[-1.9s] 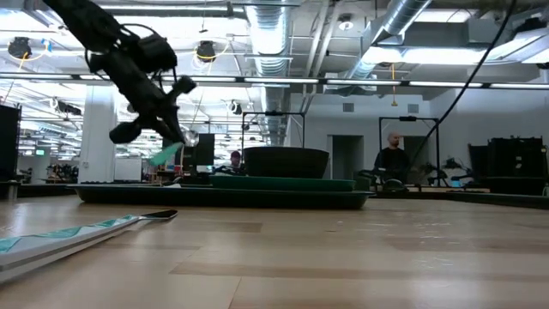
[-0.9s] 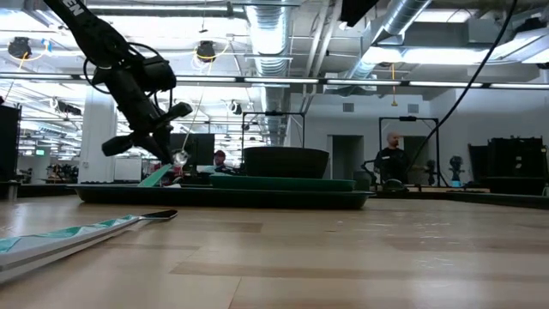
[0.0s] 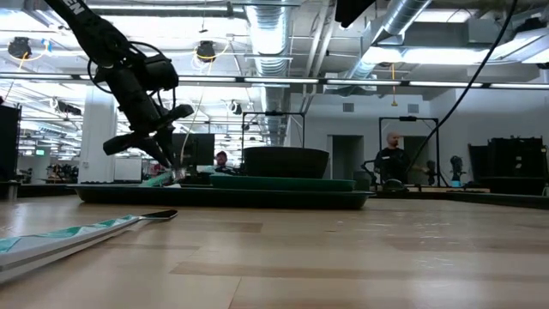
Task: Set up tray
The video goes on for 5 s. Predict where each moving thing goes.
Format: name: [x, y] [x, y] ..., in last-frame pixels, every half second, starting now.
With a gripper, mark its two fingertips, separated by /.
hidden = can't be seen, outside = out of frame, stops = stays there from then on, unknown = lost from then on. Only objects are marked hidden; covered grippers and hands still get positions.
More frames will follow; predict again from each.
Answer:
metal utensil with green and white handle: [75, 239] [75, 239] [75, 239] [75, 239] [75, 239] [75, 239] [75, 239] [75, 239] [76, 238] [77, 236] [73, 219]
robot's left gripper: [170, 165]/[173, 163] [174, 162]/[180, 158] [189, 103]/[194, 96] [154, 84]/[161, 75] [114, 74]/[125, 62] [93, 78]/[111, 64] [87, 132]/[101, 128] [94, 178]/[141, 166] [63, 268]/[130, 258] [68, 262]/[100, 260] [78, 257]/[82, 257]
robot's right gripper: [339, 22]/[344, 26] [346, 23]/[350, 28] [381, 27]/[383, 33] [419, 55]/[424, 63] [421, 62]/[427, 72] [449, 69]/[453, 78] [468, 54]/[464, 63] [475, 42]/[468, 52] [477, 41]/[468, 51] [475, 41]/[466, 50] [473, 42]/[463, 51]

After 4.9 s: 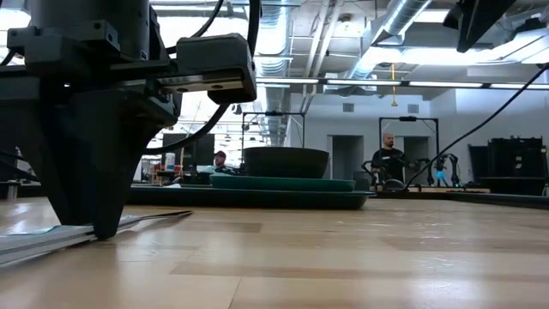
metal utensil with green and white handle: [77, 235] [57, 155] [129, 55] [153, 64] [162, 98] [169, 132] [163, 167] [163, 176] hidden hidden hidden
robot's left gripper: [76, 259]/[82, 259] [71, 177]/[74, 177] [149, 56]/[152, 56] [159, 66]/[161, 66] [185, 108]/[187, 108] [179, 134]/[180, 134] [172, 172]/[173, 172] [172, 177]/[173, 177] [168, 190]/[170, 190] [174, 190]/[177, 189] [173, 189]/[180, 188]
robot's right gripper: [473, 42]/[464, 51] [472, 42]/[463, 51] [472, 42]/[462, 51] [472, 42]/[462, 51] [467, 36]/[457, 46] [470, 1]/[459, 16] stops

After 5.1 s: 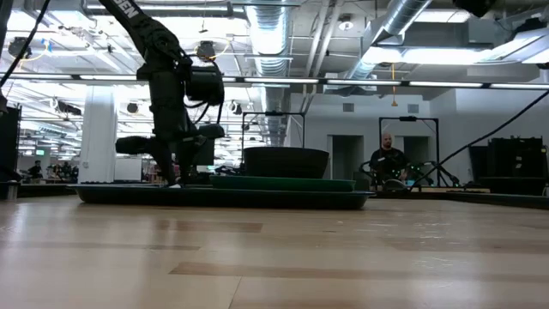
robot's left gripper: [175, 185]/[183, 184] [209, 127]/[217, 123] [217, 62]/[224, 57] [219, 45]/[226, 39] [224, 32]/[230, 26] [235, 5]/outside outside outside outside [128, 21]/[121, 11] [139, 64]/[133, 58]
robot's right gripper: outside/[462, 7] outside outside outside [494, 39]/[471, 48] [469, 55]/[453, 67] stops

